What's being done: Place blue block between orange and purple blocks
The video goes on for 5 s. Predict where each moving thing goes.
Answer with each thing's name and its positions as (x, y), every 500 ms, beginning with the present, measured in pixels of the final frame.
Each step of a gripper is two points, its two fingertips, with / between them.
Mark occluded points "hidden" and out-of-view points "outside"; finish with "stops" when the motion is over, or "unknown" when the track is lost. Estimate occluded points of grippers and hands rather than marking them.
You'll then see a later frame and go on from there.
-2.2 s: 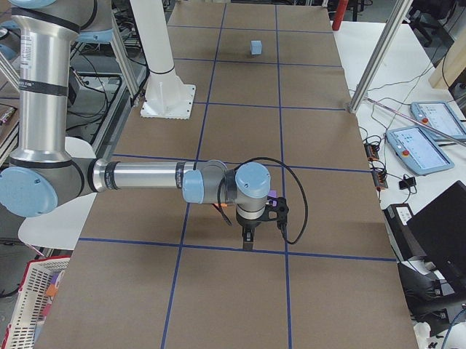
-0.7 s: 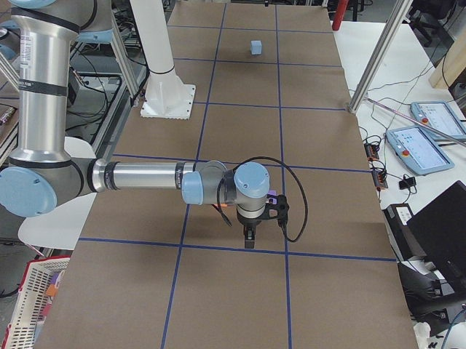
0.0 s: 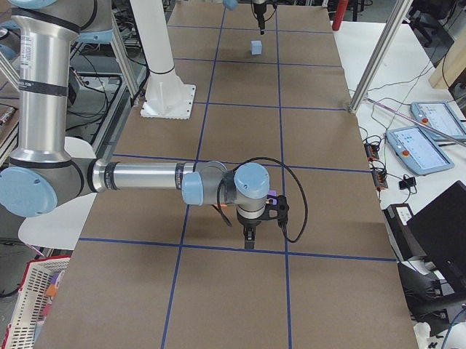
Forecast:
light blue block: (256, 47) (256, 47) (256, 47) (256, 47) (257, 48) (260, 52) (262, 57) (264, 73) (265, 89) (265, 99) (264, 101)
robot's left gripper: (259, 30)/(261, 37) (256, 39)/(258, 47) (255, 42)/(256, 50) (255, 45)/(256, 53) (256, 48)/(256, 53) (260, 50)/(261, 54) (261, 63)/(262, 69) (264, 84)/(265, 89) (267, 95)/(267, 101) (264, 99)/(264, 106) (263, 98)/(263, 108)
robot's right gripper: (249, 217)/(249, 243) (249, 218)/(249, 244) (249, 218)/(249, 244) (249, 219)/(249, 244) (249, 218)/(249, 244) (249, 218)/(249, 243) (250, 216)/(250, 242) (250, 215)/(250, 240) (252, 209)/(253, 235) (253, 206)/(254, 232) (253, 200)/(255, 225)

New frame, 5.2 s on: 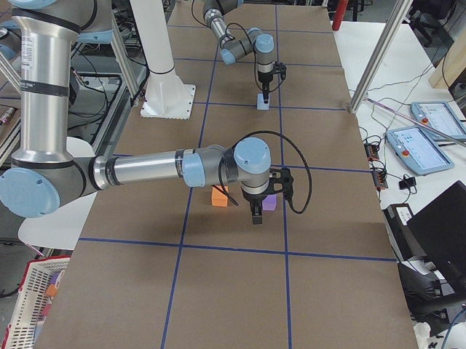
robot's left gripper: (265, 95)/(265, 105) (273, 80)/(274, 89) (270, 59)/(270, 67) (267, 42)/(265, 50) (269, 25)/(266, 33) (271, 17)/(267, 26) stops
robot's right gripper: (256, 192)/(258, 217) (276, 158)/(278, 181) (282, 117)/(283, 135) (270, 87)/(271, 100) (267, 79)/(267, 91) (265, 86)/(266, 97) (262, 93)/(264, 103) (262, 96)/(264, 106) (263, 96)/(265, 106) (264, 94)/(265, 101) (267, 90)/(268, 96)

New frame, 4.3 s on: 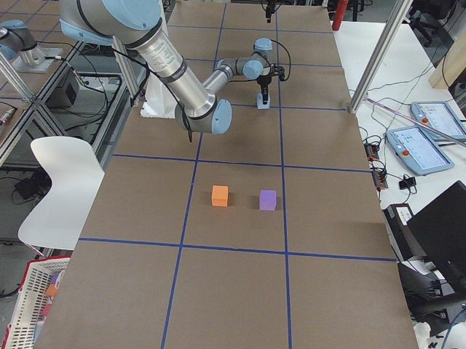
light blue block: (264, 101) (264, 96) (262, 113) (260, 133) (257, 152) (253, 171) (249, 185) (245, 192) (246, 193) stops
robot's right gripper: (264, 97)/(265, 104) (266, 89)/(266, 95) (267, 100)/(269, 107) (263, 124)/(265, 132) (256, 150)/(258, 159) (254, 167)/(255, 176) (251, 181)/(252, 191) (246, 187)/(247, 197) stops

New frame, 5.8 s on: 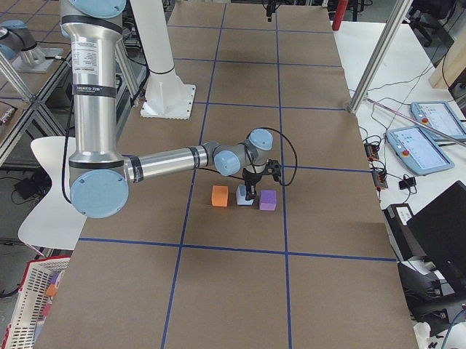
robot's left gripper: (271, 17)/(268, 25) (271, 17)/(268, 25) (272, 15)/(269, 23) (274, 1)/(270, 9) (266, 0)/(264, 8) outside/(264, 6) outside/(260, 3) stops
robot's right gripper: (246, 190)/(248, 199) (247, 184)/(249, 201) (256, 177)/(258, 195) (267, 177)/(269, 196) (272, 184)/(271, 207) (263, 202)/(261, 227) (254, 207)/(251, 233) (253, 208)/(251, 233) (248, 208)/(246, 233) (240, 214)/(240, 240) (238, 216)/(237, 242)

